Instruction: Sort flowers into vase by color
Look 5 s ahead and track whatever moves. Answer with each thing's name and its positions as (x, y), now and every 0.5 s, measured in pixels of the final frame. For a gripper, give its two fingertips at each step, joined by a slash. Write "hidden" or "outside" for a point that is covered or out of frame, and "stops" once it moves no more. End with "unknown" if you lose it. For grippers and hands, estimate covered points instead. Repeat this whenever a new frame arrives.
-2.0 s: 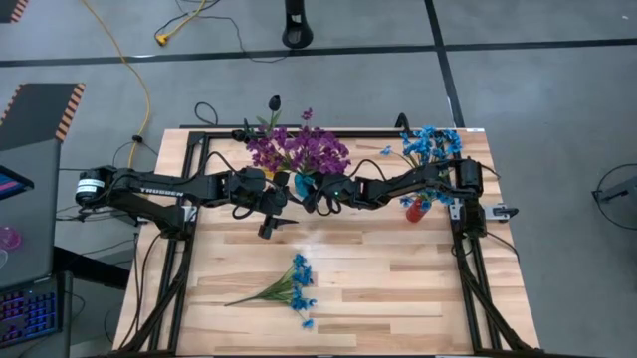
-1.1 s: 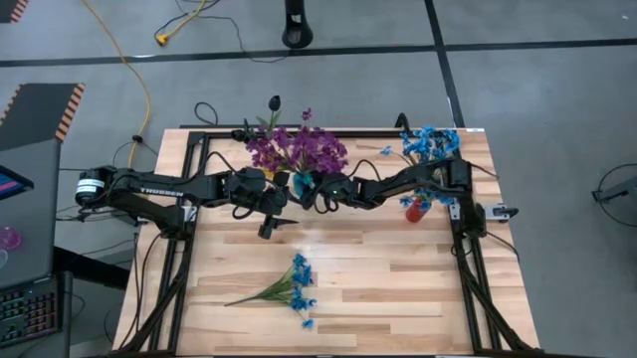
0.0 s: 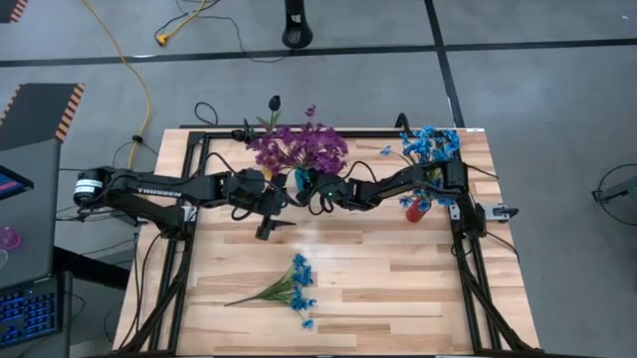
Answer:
purple flower bunch: (278, 152) (266, 158) (245, 163) (251, 159) (250, 151) (258, 159) (266, 167) (263, 168) (260, 167) (260, 172) (258, 173)
robot's left gripper: (300, 208)/(295, 224) (282, 214)/(276, 230) (273, 209)/(267, 226) (293, 211)/(287, 228) (308, 214)/(304, 231) (310, 225)/(304, 242) (305, 222)/(298, 240) (292, 223)/(286, 240) (285, 226)/(278, 243) (285, 235)/(276, 251) (294, 221)/(287, 239)

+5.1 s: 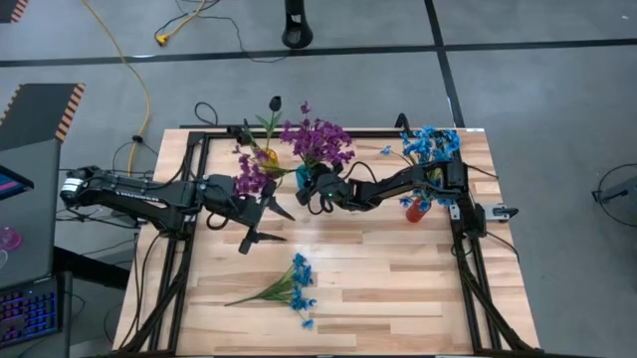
robot's right gripper: (301, 173)/(307, 167) (300, 174)/(308, 167) (301, 178)/(311, 168) (301, 187)/(311, 176) (301, 207)/(309, 194) (294, 231)/(300, 215) (284, 227)/(291, 211) (276, 218)/(283, 200) (271, 210)/(278, 192) (263, 207)/(271, 190) (261, 201)/(267, 190)

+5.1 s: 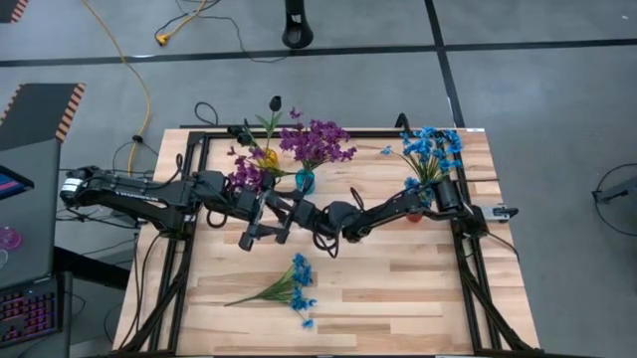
robot's right gripper: (262, 199)/(266, 190) (263, 196)/(265, 193) (265, 193)/(265, 192) (267, 190)/(268, 189) (258, 209)/(259, 206) (257, 205)/(264, 191) stops

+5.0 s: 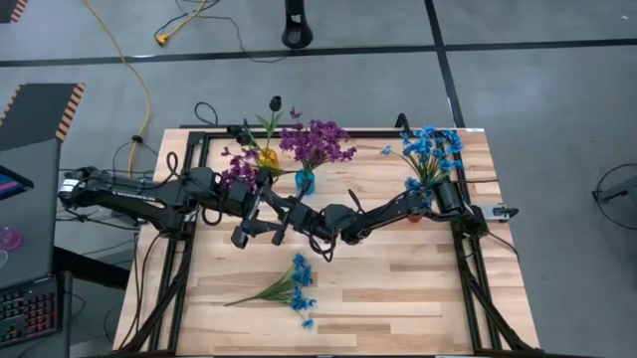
purple flower bunch: (248, 170) (244, 170) (244, 171) (242, 173) (239, 175) (238, 182) (236, 206) stops
robot's left gripper: (292, 207)/(285, 226) (290, 207)/(282, 225) (292, 209)/(284, 227) (292, 210)/(285, 229) (292, 210)/(285, 229) (291, 209)/(283, 228) (287, 210)/(277, 229) (274, 210)/(269, 228) (265, 222)/(269, 232) (258, 226)/(268, 230) (258, 223)/(271, 221)
robot's right gripper: (262, 194)/(262, 194) (265, 189)/(265, 189) (266, 194)/(267, 194) (274, 196)/(274, 196) (277, 192)/(279, 190) (278, 190)/(286, 183) (282, 189)/(293, 180) (289, 200)/(299, 192) (300, 213)/(307, 205) (335, 206)/(343, 197) (366, 219)/(373, 209)

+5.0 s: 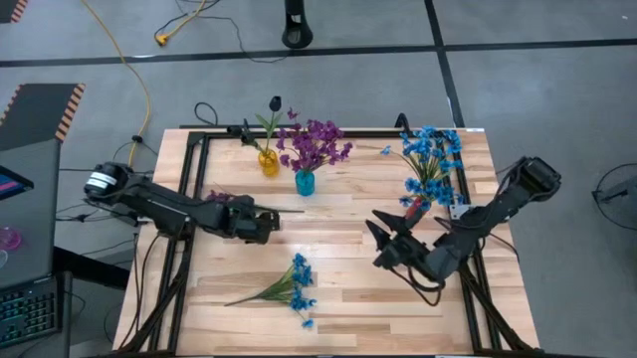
purple flower bunch: (234, 208) (233, 208) (231, 207) (228, 207) (228, 208) (228, 206) (231, 203) (226, 202) (220, 199) (217, 197) (229, 193)
robot's left gripper: (258, 223)/(271, 221) (257, 214)/(269, 208) (254, 210)/(266, 202) (248, 215)/(259, 207) (250, 215)/(259, 210) (260, 211)/(268, 205) (263, 204)/(270, 198) (253, 200)/(260, 193) (244, 198)/(250, 191) (241, 200)/(245, 197) (245, 212)/(250, 211)
robot's right gripper: (366, 219)/(373, 209) (382, 225)/(389, 215) stops

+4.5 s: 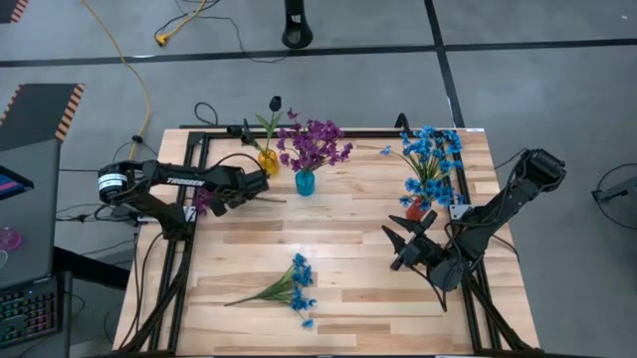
purple flower bunch: (217, 197) (229, 193) (240, 189) (242, 188) (242, 187) (245, 188) (249, 184) (265, 205) (294, 202) (304, 191) (311, 186)
robot's left gripper: (241, 200)/(245, 197) (245, 212)/(250, 211) (242, 214)/(253, 212) (243, 205)/(254, 201) (247, 207)/(258, 203) (249, 206)/(250, 206) (255, 203)/(255, 203) (265, 228)/(265, 228) (287, 229)/(287, 229) (295, 211)/(295, 211) (311, 199)/(311, 199)
robot's right gripper: (383, 226)/(390, 216) (383, 226)/(389, 216) (383, 226)/(389, 216) (383, 226)/(389, 216) (383, 226)/(389, 216) (386, 227)/(393, 216) (404, 227)/(405, 218) stops

